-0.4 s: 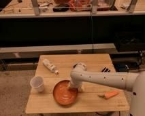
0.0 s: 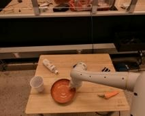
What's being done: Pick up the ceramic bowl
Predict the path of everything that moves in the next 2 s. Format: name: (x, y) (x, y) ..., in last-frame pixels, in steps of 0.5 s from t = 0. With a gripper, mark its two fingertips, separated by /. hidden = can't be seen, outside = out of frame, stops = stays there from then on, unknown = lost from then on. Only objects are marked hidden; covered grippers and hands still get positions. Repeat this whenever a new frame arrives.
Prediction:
orange ceramic bowl: (63, 91) (64, 88) (65, 85) (67, 84) (68, 84)
robot's right gripper: (76, 92)/(70, 91) (74, 90)/(73, 90) (76, 87)/(75, 87) (77, 85)/(76, 85) (78, 84)/(76, 83)

